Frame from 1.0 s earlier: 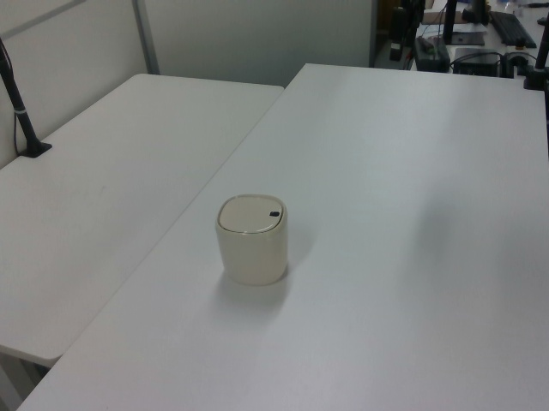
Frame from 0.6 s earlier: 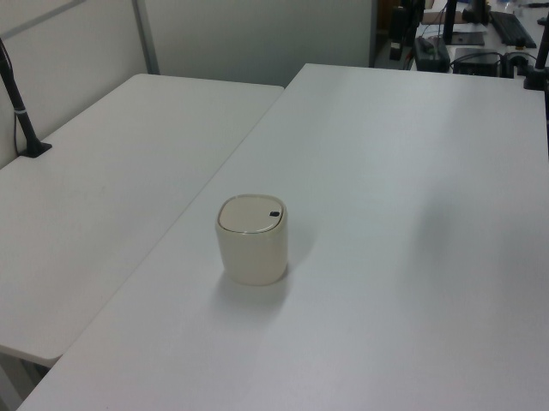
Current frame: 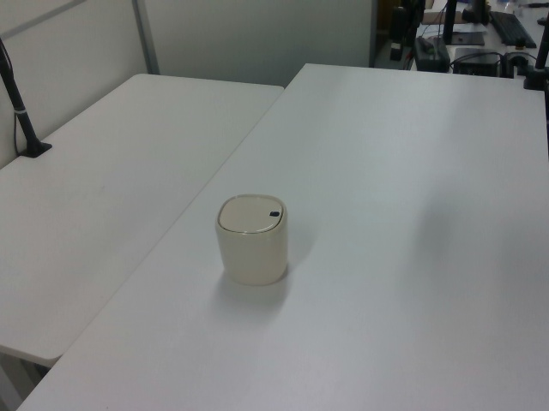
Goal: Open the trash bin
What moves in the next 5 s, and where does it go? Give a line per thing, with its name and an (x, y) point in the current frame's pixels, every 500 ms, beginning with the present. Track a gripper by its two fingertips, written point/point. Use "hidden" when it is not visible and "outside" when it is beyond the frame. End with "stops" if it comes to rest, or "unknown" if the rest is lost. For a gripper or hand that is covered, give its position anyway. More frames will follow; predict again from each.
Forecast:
gripper: (408, 48)/(396, 61) (404, 57)/(396, 71) (363, 90)/(360, 102) (311, 136)/(310, 137) (275, 170)/(274, 171) (271, 203)/(271, 203) (271, 215)/(271, 215) (275, 183)/(274, 183) (340, 117)/(340, 117) (401, 74)/(400, 75) (414, 54)/(407, 63)

